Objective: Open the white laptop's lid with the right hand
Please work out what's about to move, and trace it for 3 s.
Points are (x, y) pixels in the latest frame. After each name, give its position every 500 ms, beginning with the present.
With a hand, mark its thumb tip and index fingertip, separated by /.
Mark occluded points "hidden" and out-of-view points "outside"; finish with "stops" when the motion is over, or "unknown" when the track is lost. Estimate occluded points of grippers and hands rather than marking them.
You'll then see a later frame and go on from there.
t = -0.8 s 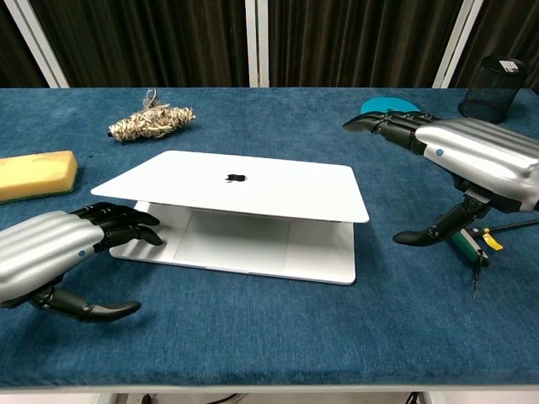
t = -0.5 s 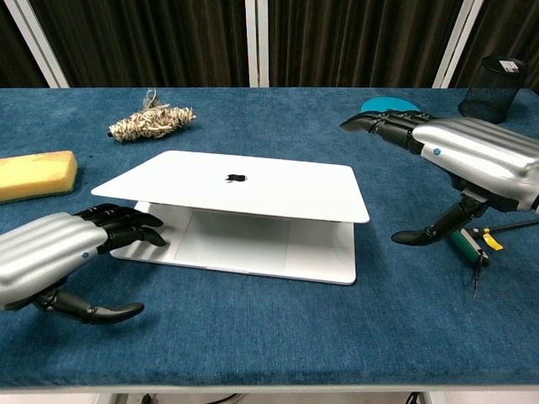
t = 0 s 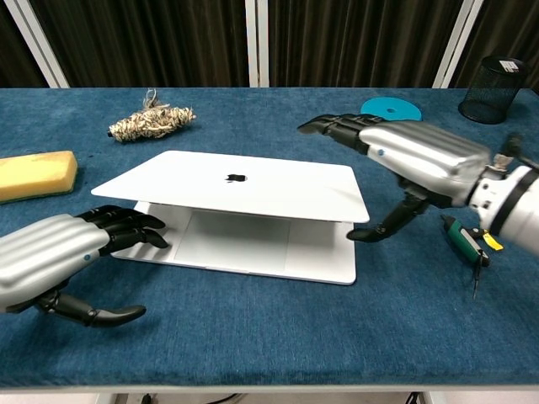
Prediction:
white laptop: (242, 214) (239, 210) (241, 172) (243, 156) (244, 146) stops
left robot hand: (146, 310)/(168, 246) (148, 310)/(173, 246) (145, 310)/(170, 245) (139, 306)/(164, 243) (130, 297)/(154, 235) (122, 288)/(145, 226) outside
right robot hand: (347, 236)/(298, 129) (295, 190)/(259, 77) (302, 97)/(282, 0) (314, 64)/(299, 0) (323, 33)/(316, 0) (325, 18)/(324, 0) outside

